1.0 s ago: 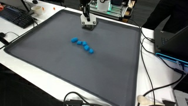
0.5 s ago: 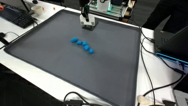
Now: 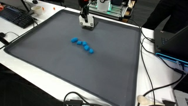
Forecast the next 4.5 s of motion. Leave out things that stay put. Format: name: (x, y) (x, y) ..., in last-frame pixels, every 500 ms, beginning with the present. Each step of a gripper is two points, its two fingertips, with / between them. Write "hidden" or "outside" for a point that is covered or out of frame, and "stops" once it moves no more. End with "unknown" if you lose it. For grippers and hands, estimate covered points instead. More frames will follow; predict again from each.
gripper: (87, 22)/(87, 22) (87, 23)/(86, 24) (86, 24)/(86, 24) (86, 24)/(86, 24) (87, 24)/(87, 25) (88, 22)/(85, 26) (87, 16)/(84, 21) (85, 8)/(82, 13) outside/(88, 4) outside/(94, 1)

